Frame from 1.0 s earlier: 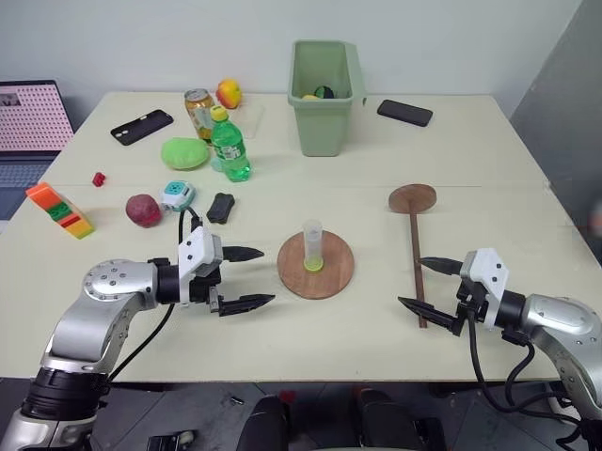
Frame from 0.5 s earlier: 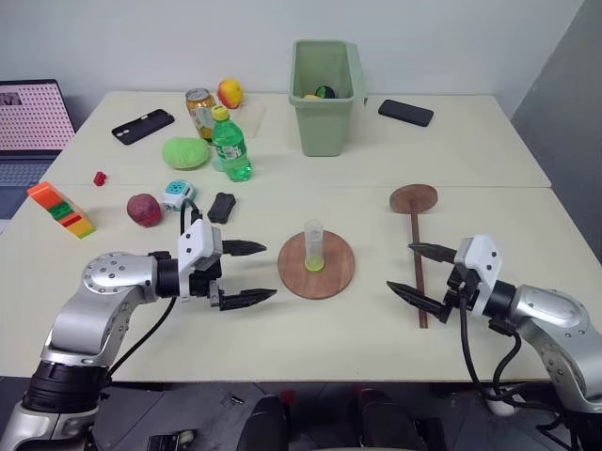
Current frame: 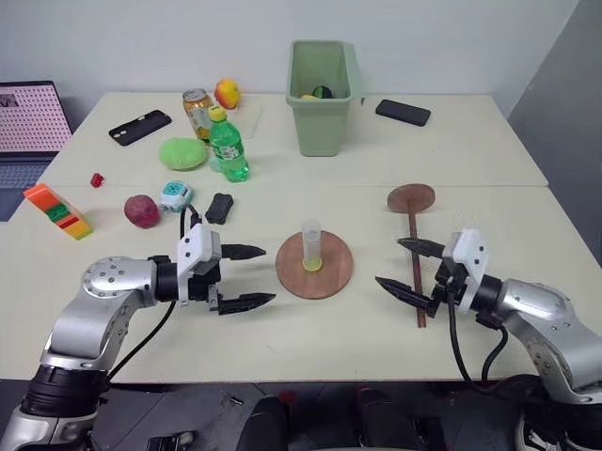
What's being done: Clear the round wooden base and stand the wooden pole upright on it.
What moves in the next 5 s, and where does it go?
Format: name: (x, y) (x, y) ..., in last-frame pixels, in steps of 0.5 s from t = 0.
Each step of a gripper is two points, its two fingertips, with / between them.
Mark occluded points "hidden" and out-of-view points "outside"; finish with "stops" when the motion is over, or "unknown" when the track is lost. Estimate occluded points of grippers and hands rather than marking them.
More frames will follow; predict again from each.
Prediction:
clear tube with yellow cap: (313, 245) (313, 245) (313, 245) (331, 227) (411, 190) (490, 189) (506, 204) (500, 207) stops
left gripper: (266, 253)/(277, 295) (263, 248)/(273, 292) (262, 252)/(271, 296) (265, 240)/(275, 284) (277, 214)/(291, 257) (289, 206)/(304, 250) (290, 214)/(304, 259) (292, 215)/(303, 260) (285, 223)/(295, 268) (273, 225)/(279, 272) (276, 227)/(283, 274)
right gripper: (396, 241)/(374, 277) (335, 232)/(316, 268) (309, 232)/(294, 264) (329, 221)/(315, 233) (412, 183)/(394, 190) (487, 185)/(470, 188) (492, 209)/(475, 211) (503, 215)/(473, 215) (497, 239)/(462, 250) (453, 225)/(423, 241) (425, 245)/(404, 256)

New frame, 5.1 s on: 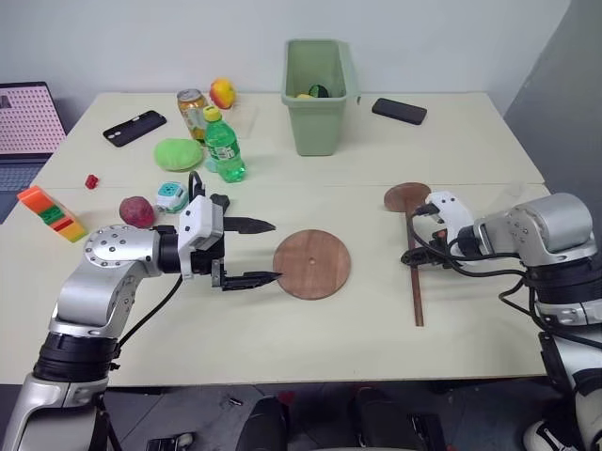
wooden pole with disc top: (414, 239) (406, 224) (371, 175) (324, 126) (293, 167) (295, 171) (302, 169) (304, 169) (296, 172) (296, 178) (301, 181)
left gripper: (277, 227)/(283, 274) (278, 228)/(285, 275) (274, 230)/(281, 276) (264, 238)/(270, 283) (264, 248)/(269, 292) (266, 246)/(273, 289) stops
right gripper: (420, 249)/(401, 259) (405, 240)/(394, 244) (369, 201)/(360, 205) (317, 165)/(309, 171) (291, 199)/(285, 206) (290, 203)/(283, 212) (296, 202)/(290, 210) (298, 201)/(292, 209) (293, 204)/(287, 212) (292, 210)/(285, 217) (301, 223)/(291, 232)

